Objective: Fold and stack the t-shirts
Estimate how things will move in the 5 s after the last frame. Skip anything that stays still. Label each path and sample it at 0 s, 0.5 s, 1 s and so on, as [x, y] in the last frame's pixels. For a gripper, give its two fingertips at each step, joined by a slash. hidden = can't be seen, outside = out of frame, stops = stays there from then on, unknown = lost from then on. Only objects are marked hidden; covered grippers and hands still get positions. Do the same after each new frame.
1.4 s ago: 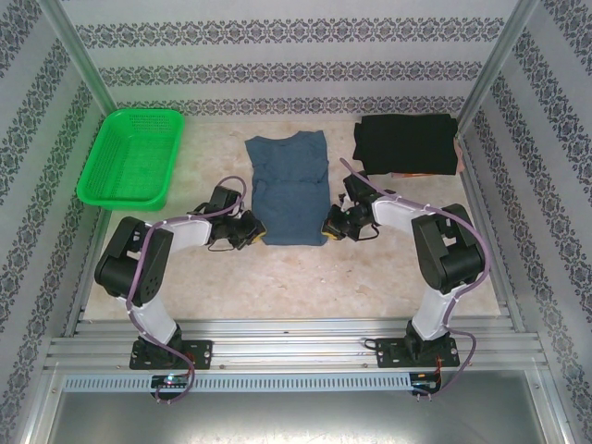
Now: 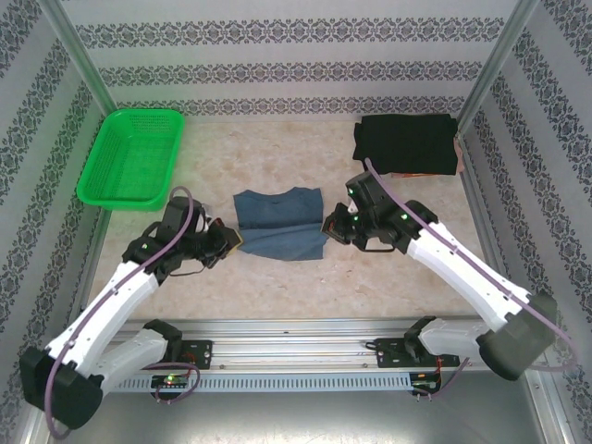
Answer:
blue t-shirt: [281, 224] [281, 222] [280, 221] [279, 218] [277, 215] [277, 215] [276, 213] [276, 212] [276, 211] [277, 210] [287, 199]
robot's left gripper: [244, 242]/[245, 242] [244, 219]/[244, 219] [248, 207]/[248, 207] [249, 198]/[249, 197] [238, 168]/[246, 144] [253, 192]/[253, 192] [256, 185]/[258, 181] [241, 173]/[251, 158] [240, 217]/[254, 202] stops
robot's right gripper: [326, 233]/[327, 233] [320, 215]/[321, 216] [321, 204]/[322, 204] [319, 191]/[320, 192] [322, 159]/[333, 170] [296, 198]/[297, 199] [295, 194]/[300, 198] [306, 181]/[324, 190] [310, 214]/[331, 218] [308, 213]/[324, 215] [313, 199]/[314, 199]

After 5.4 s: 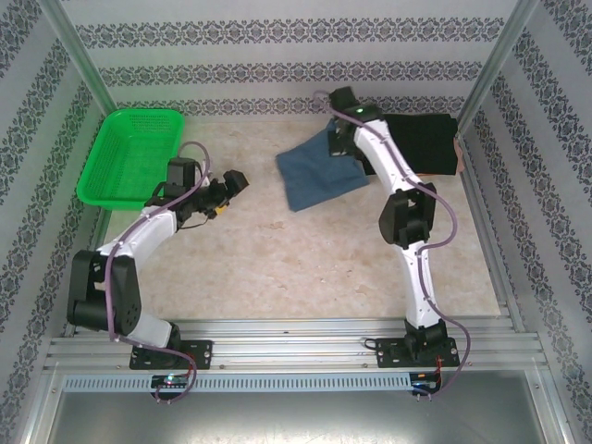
blue t-shirt: [321, 169] [373, 143] [392, 137] [408, 136] [413, 138] [413, 139] [413, 139] [413, 138] [412, 139] [409, 142] [409, 143]
robot's left gripper: [234, 201]/[251, 183] [205, 161]/[228, 151] [186, 171]/[214, 162] [172, 171]/[204, 162] [167, 170]/[200, 161] [168, 180]/[201, 171] [165, 185]/[197, 175] [158, 185]/[192, 175] [159, 185]/[192, 175] [159, 193]/[192, 182] [159, 196]/[192, 185]
robot's right gripper: [346, 152]/[347, 152] [391, 127]/[392, 127] [425, 119]/[425, 119] [450, 126]/[451, 126] [435, 124]/[453, 130] [388, 144]/[409, 150] [369, 159]/[389, 155] [392, 154]/[394, 153] [405, 148]/[405, 148] [376, 169]/[376, 169] [363, 165]/[376, 169]

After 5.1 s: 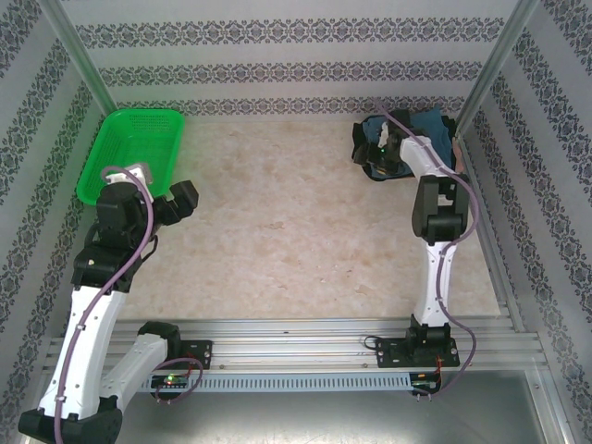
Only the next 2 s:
robot's left gripper: [160, 196]/[193, 185] [167, 194]/[198, 183] [170, 227]/[201, 219] [172, 217]/[201, 214] [179, 209]/[208, 209]
robot's right gripper: [361, 163]/[379, 170] [361, 179]/[387, 189] [396, 219]/[427, 227] [390, 205]/[422, 209] [393, 201]/[425, 205]

